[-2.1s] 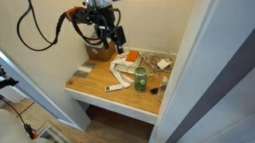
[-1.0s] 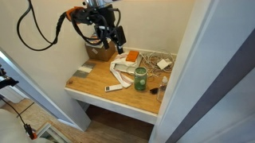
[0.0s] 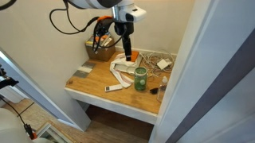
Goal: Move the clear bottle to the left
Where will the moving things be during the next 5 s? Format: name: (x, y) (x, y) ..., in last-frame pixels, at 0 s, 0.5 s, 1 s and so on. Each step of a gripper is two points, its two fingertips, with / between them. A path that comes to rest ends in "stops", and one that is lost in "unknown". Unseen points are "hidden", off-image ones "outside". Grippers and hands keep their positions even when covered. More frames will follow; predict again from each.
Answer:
gripper: (129, 60)/(128, 51) (140, 61)/(142, 51) (145, 64)/(147, 53) (145, 65)/(148, 54) (150, 73)/(153, 62) (155, 76)/(160, 66) (160, 78)/(165, 68) (162, 79)/(165, 71) (164, 79)/(166, 73) (163, 81)/(166, 74) (162, 82)/(166, 74)

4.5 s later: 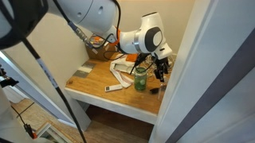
clear plastic bottle: (162, 90) (162, 90) (162, 90) (162, 90) (163, 89) (165, 82) (166, 69) (156, 61) (145, 54) (134, 48) (128, 47)
gripper: (163, 81)/(166, 74) (162, 82)/(166, 74) (163, 83)/(166, 76) (164, 83)/(167, 78) (165, 82)/(167, 79) (167, 74)/(169, 71) (168, 60)/(169, 57) (159, 51)/(159, 47) (149, 43)/(148, 39) (135, 41)/(133, 37) (134, 41)/(131, 37)

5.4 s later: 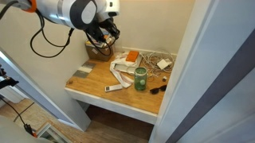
clear plastic bottle: (117, 47) (102, 50) (94, 49) (93, 50) (91, 50) (91, 52) (93, 54) (95, 56) (95, 58) stops
gripper: (117, 38)/(114, 36) (101, 39)/(97, 38) (92, 38)/(88, 38) (93, 37)/(88, 38) (88, 39)/(84, 39) (88, 42)/(84, 43) (91, 45)/(88, 46) (94, 48)/(90, 49) (95, 50)/(91, 50) stops

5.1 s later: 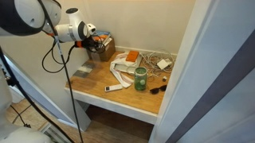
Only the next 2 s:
gripper: (97, 50)/(90, 50) (97, 46)/(87, 46) (103, 47)/(92, 46) (107, 50)/(96, 48) (106, 50)/(93, 48)

